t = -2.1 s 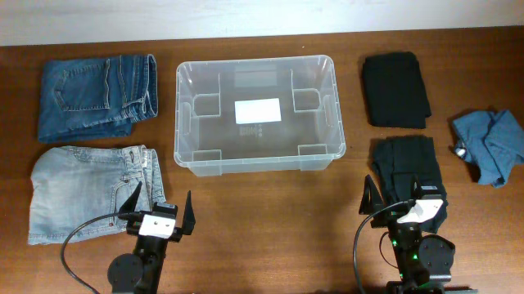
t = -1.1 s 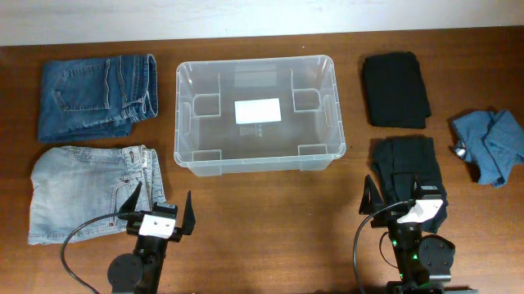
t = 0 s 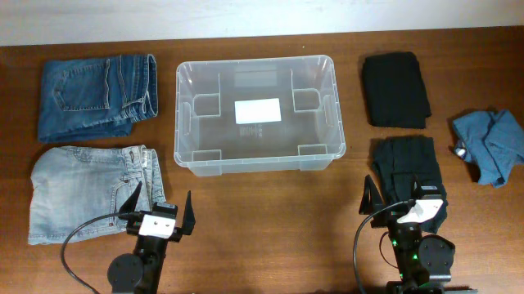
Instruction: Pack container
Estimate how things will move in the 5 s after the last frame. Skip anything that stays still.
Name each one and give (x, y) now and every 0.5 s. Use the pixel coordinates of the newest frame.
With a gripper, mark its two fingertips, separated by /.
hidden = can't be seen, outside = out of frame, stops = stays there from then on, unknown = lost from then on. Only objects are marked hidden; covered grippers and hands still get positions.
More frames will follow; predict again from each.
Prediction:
folded black garment: (395, 91) (395, 91) (395, 91) (395, 91) (395, 91) (395, 91) (395, 91) (392, 91) (388, 91) (362, 89) (308, 86)
robot's right gripper: (369, 174)/(410, 173) (367, 175)/(407, 173) (384, 146)/(438, 138) (424, 59)/(470, 66) (411, 93)/(448, 95) (410, 87)/(446, 87) (405, 97)/(439, 97) (392, 98)/(424, 98) (391, 97)/(404, 99) (396, 82)/(397, 82) (390, 24)/(390, 25)

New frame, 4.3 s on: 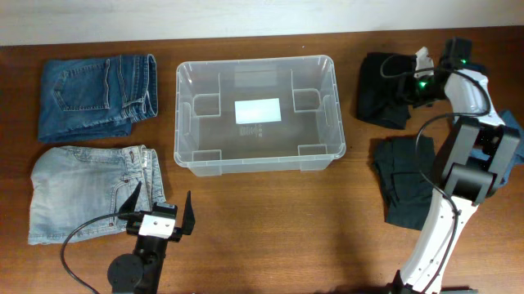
folded black garment: (386, 91) (333, 87) (279, 84) (232, 85) (214, 101) (214, 110) (221, 118) stops
robot's right gripper: (396, 96)/(397, 96) (401, 54)/(401, 55) (311, 39)/(311, 39) (227, 82)/(228, 82) (213, 98)/(215, 99) (209, 105)/(213, 105) (222, 117)/(251, 115) (244, 112)/(245, 112) (236, 132)/(236, 132) (220, 110)/(221, 110) (223, 120)/(224, 120)

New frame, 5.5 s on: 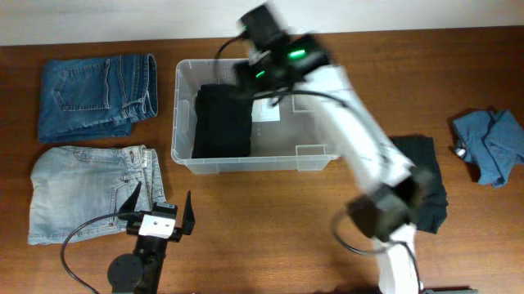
folded dark charcoal garment: (411, 182) (411, 182) (411, 182) (411, 182) (404, 167) (398, 151) (394, 142) (393, 142) (392, 143) (390, 143) (386, 142)
robot's right gripper: (245, 78)/(273, 72) (388, 90)/(437, 100) (423, 151)/(424, 152) (395, 185)/(395, 185) (384, 146)/(384, 146) (374, 100)/(396, 114) (427, 143)/(455, 169) (406, 134)/(434, 156) (404, 139)/(432, 160) (401, 134)/(428, 153) (413, 144)/(413, 144)

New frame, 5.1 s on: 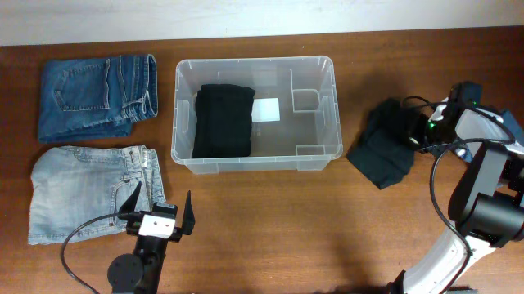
folded dark charcoal garment: (385, 142) (393, 96) (304, 100) (271, 114) (272, 126) (277, 128) (277, 128) (277, 128) (277, 128) stops
robot's right gripper: (409, 142)/(409, 142) (404, 76)/(404, 76) (300, 76)/(300, 76) (261, 103)/(261, 103) (273, 109)/(291, 113) (281, 99)/(301, 99) (281, 132)/(281, 132) (274, 115)/(274, 115) (258, 118)/(258, 118) (262, 125)/(262, 124) (263, 118)/(265, 118)

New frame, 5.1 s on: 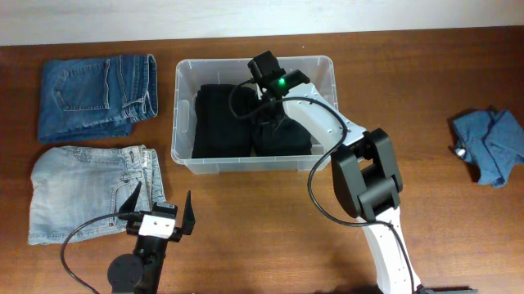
crumpled blue cloth: (490, 145) (490, 145) (490, 145) (490, 145) (490, 145) (490, 145) (490, 145) (470, 134) (452, 124) (441, 120) (441, 120)
robot's right gripper: (264, 119)/(267, 118) (288, 126)/(292, 125) (275, 141)/(278, 140) (271, 132)/(281, 132) (397, 70)/(441, 81) (488, 102)/(522, 122) (504, 136)/(505, 136) (477, 152)/(477, 152) (420, 107)/(421, 107) (466, 110)/(485, 135) (457, 116)/(481, 139)

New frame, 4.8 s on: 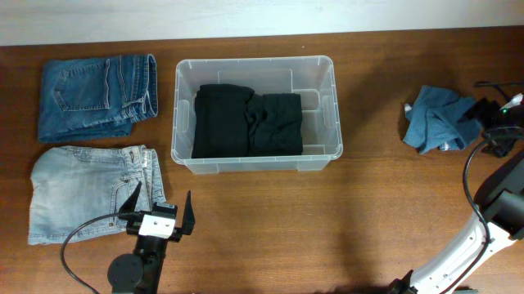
clear plastic bin: (256, 114) (256, 114) (256, 114) (256, 114) (256, 114) (256, 114) (256, 114) (256, 114) (260, 114) (264, 114) (267, 114)
crumpled blue cloth: (441, 120) (440, 120) (439, 120) (435, 119) (425, 112) (391, 83) (345, 69) (302, 96) (296, 115) (300, 119) (303, 119)
robot's right gripper: (466, 121)/(488, 146) (447, 117)/(471, 140) (445, 121)/(470, 144) (450, 122)/(465, 136) (443, 122)/(443, 122) (439, 79)/(439, 79) (348, 63)/(348, 63) (298, 92)/(298, 92) (294, 105)/(313, 105) (303, 91)/(330, 90) (303, 101)/(303, 101)

